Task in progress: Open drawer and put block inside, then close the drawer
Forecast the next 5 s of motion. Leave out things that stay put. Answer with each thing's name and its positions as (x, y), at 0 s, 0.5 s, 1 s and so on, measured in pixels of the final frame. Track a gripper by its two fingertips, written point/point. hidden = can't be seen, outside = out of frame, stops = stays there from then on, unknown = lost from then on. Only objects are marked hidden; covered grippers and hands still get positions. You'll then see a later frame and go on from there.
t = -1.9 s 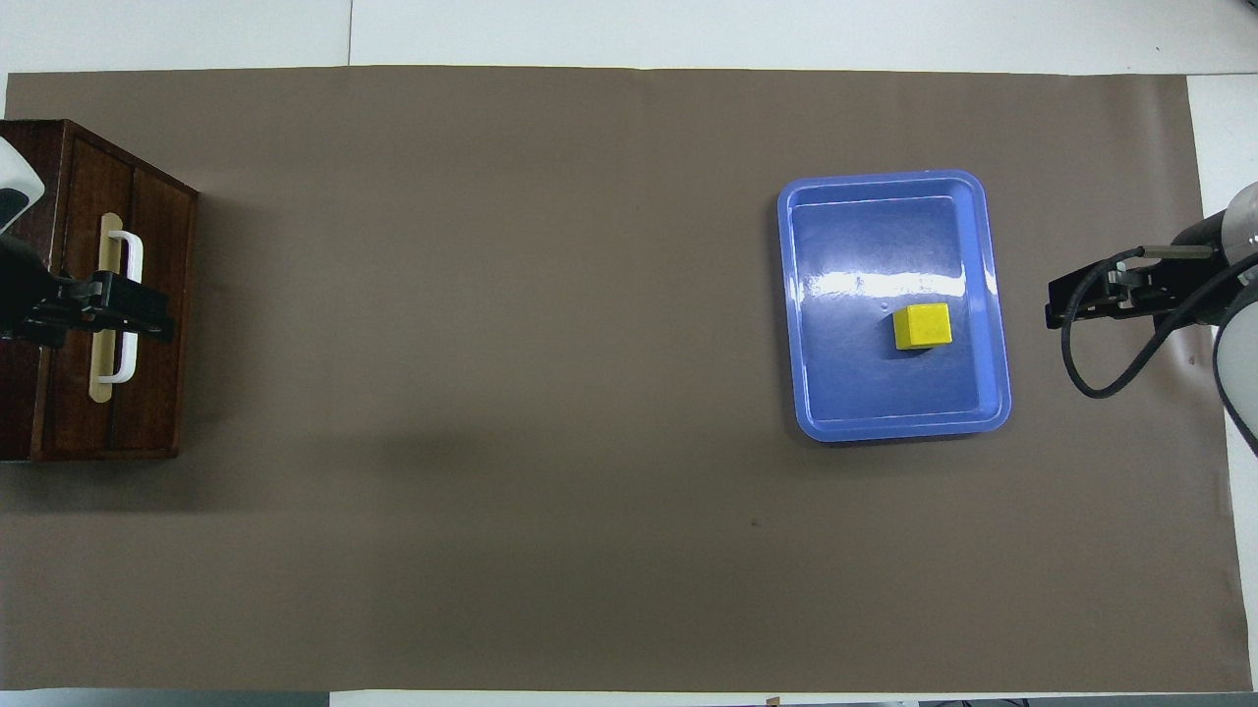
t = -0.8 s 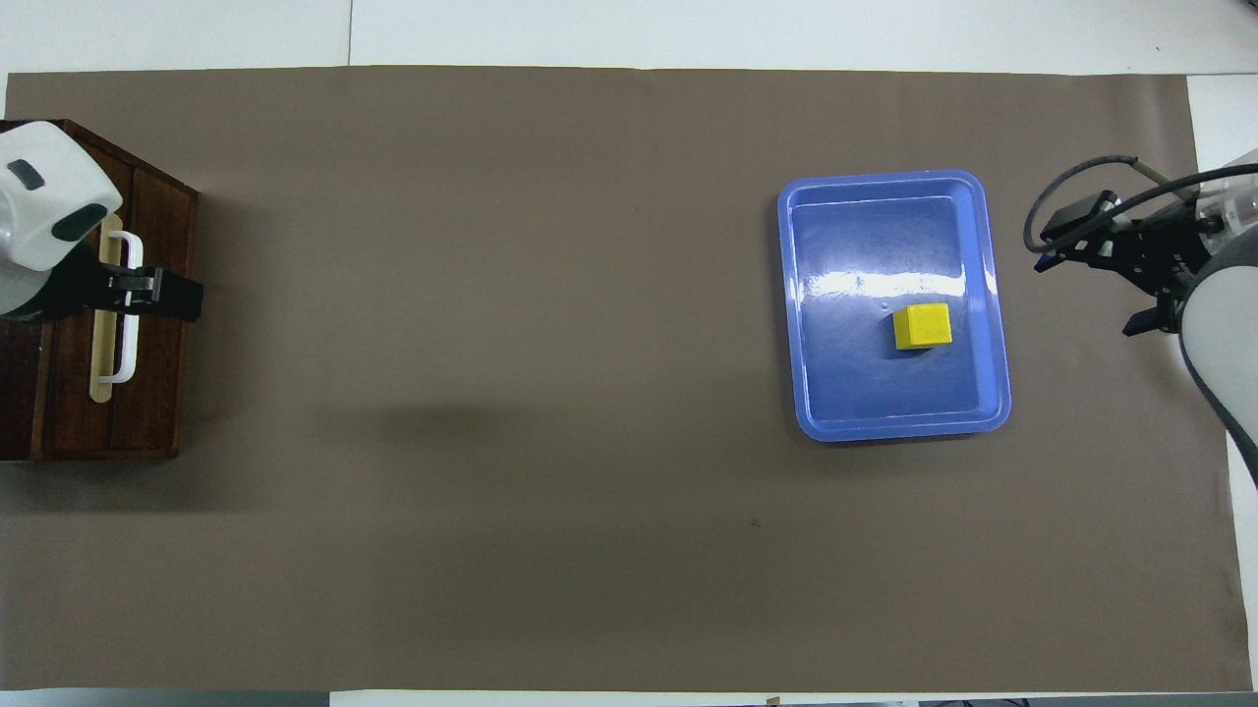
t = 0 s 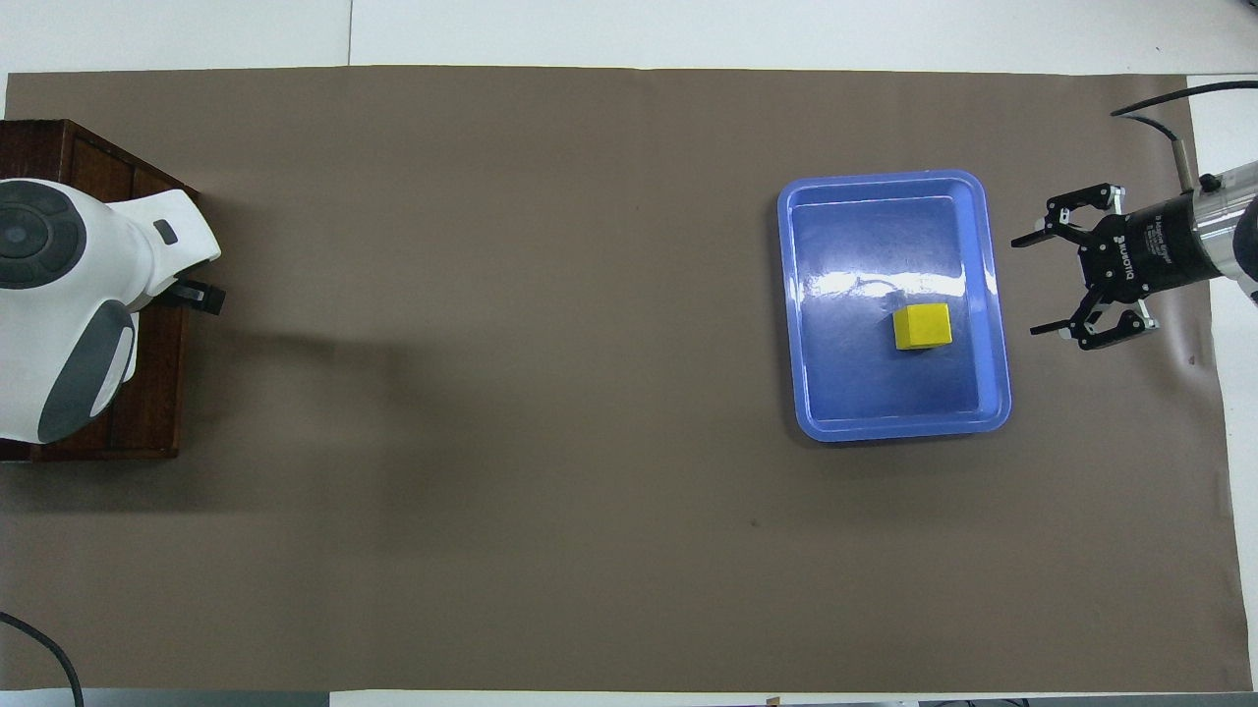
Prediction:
yellow block: (922, 326) (922, 326) (922, 326) (922, 326) (922, 326) (922, 326) (922, 326) (922, 328) (920, 325) (917, 305) (882, 265)
wooden drawer with white handle: (87, 300) (87, 300) (113, 297) (137, 294) stops
robot's left gripper: (194, 295)/(103, 271) (213, 302)/(126, 283) (290, 290)/(206, 276) (326, 283)/(243, 274) (335, 282)/(253, 274) (317, 250)/(226, 259) (368, 232)/(298, 287) (405, 225)/(369, 305) (391, 213)/(373, 298) (439, 240)/(428, 329) (530, 256)/(530, 350)
robot's right gripper: (1035, 326)/(1016, 247) (1000, 348)/(990, 275) (975, 354)/(969, 283) (938, 345)/(933, 276) (935, 351)/(930, 283) (936, 359)/(930, 292) (939, 361)/(932, 298) (936, 355)/(931, 310) (932, 348)/(929, 308) (929, 324)/(925, 283) (837, 285)/(831, 241)

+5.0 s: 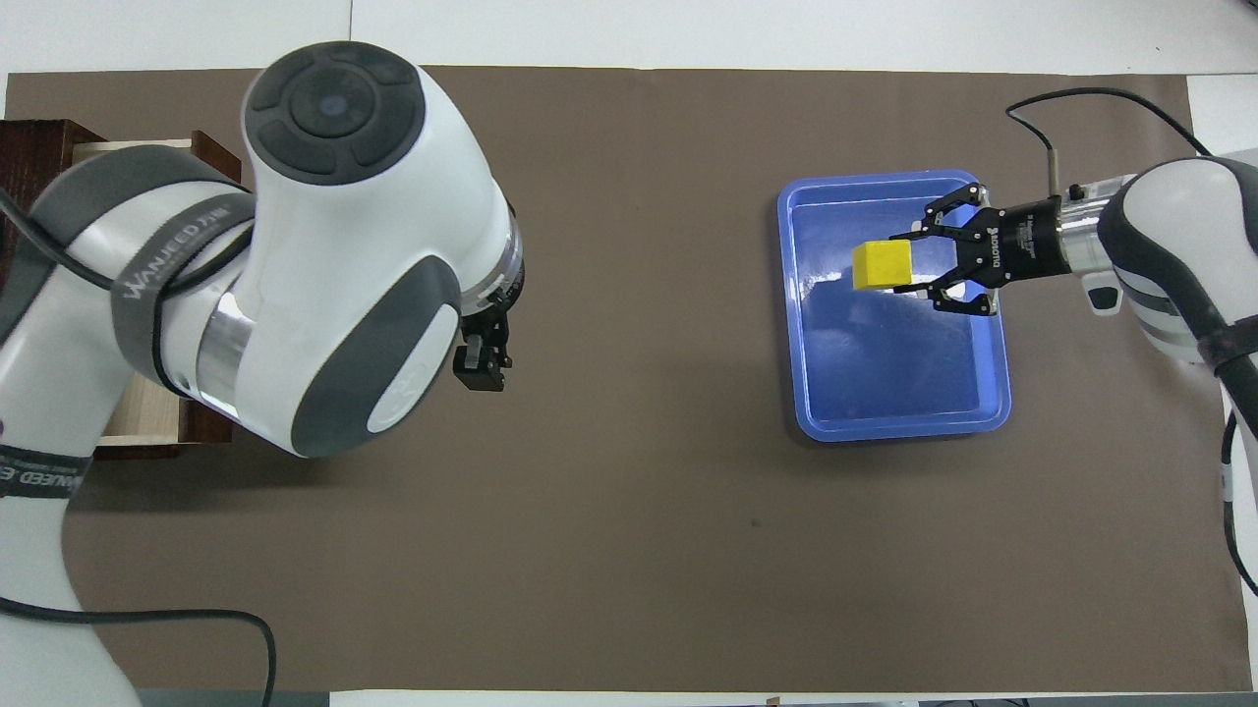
yellow block: (883, 265) (756, 278) (662, 287) hidden hidden hidden hidden hidden (426, 237) (211, 219) (148, 254)
robot's left gripper: (530, 256)/(529, 350) (531, 235)/(541, 319) (582, 229)/(604, 303) (622, 235)/(643, 308) (631, 251)/(650, 324) (635, 266)/(646, 310) (636, 267)/(646, 310) (612, 248)/(623, 292) (409, 216)/(414, 267) (175, 196)/(170, 246) (141, 227)/(132, 275)
robot's right gripper: (839, 285)/(832, 241) (712, 307)/(707, 264) (674, 308)/(670, 265) (665, 306)/(663, 263) (664, 307)/(662, 263) (664, 309)/(662, 266) (666, 309)/(665, 261) (686, 300)/(688, 232) (786, 292)/(774, 210) (985, 305)/(919, 240) (1110, 321)/(1007, 301)

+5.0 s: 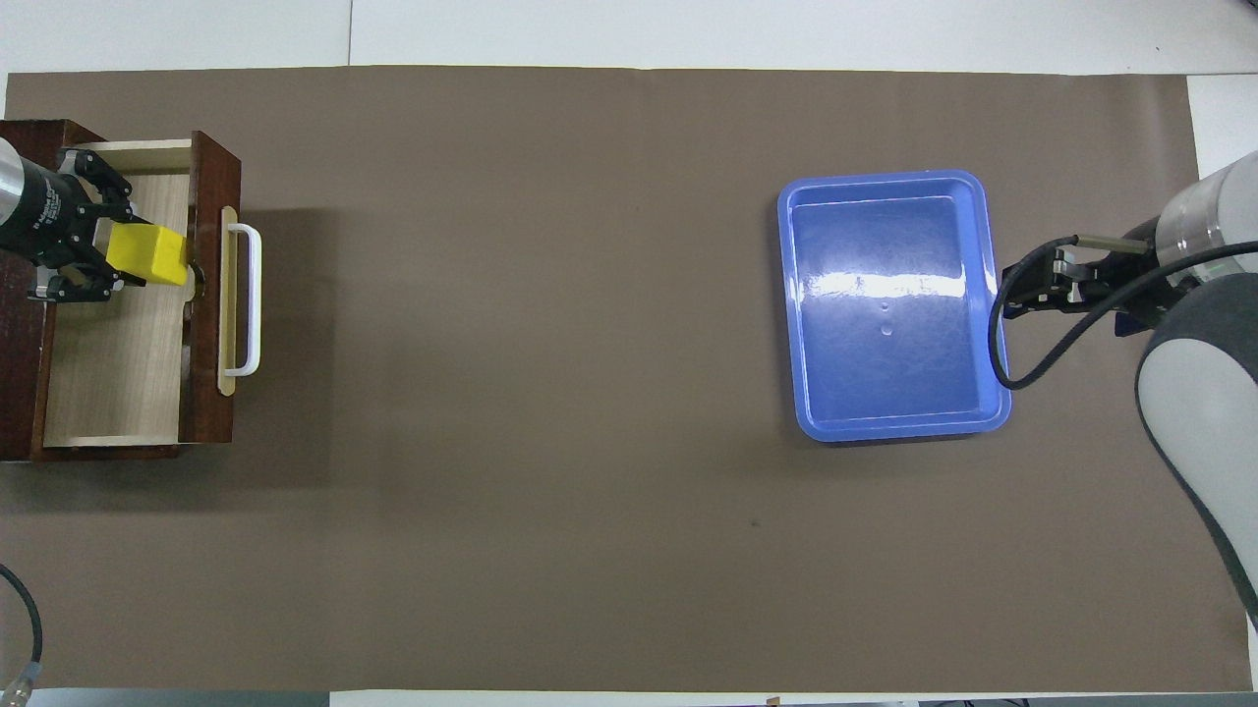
yellow block: (147, 253) (153, 275) (157, 294) (173, 308) (177, 312) (112, 319) hidden hidden hidden hidden hidden
wooden drawer with white handle: (144, 293) (144, 293) (144, 293) (153, 292) (159, 292) (125, 299) (94, 302) stops
robot's left gripper: (141, 227)/(132, 275) (149, 268)/(140, 314) (155, 288)/(145, 337) (297, 231)/(288, 296) (286, 246)/(276, 303) (210, 231)/(197, 310) (103, 232)/(97, 313) (104, 245)/(78, 324) (123, 278)/(38, 341) (160, 333)/(54, 347) (170, 339)/(63, 340)
robot's right gripper: (1109, 321)/(1006, 300) (1139, 325)/(1034, 319) (1139, 334)/(1033, 328) stops

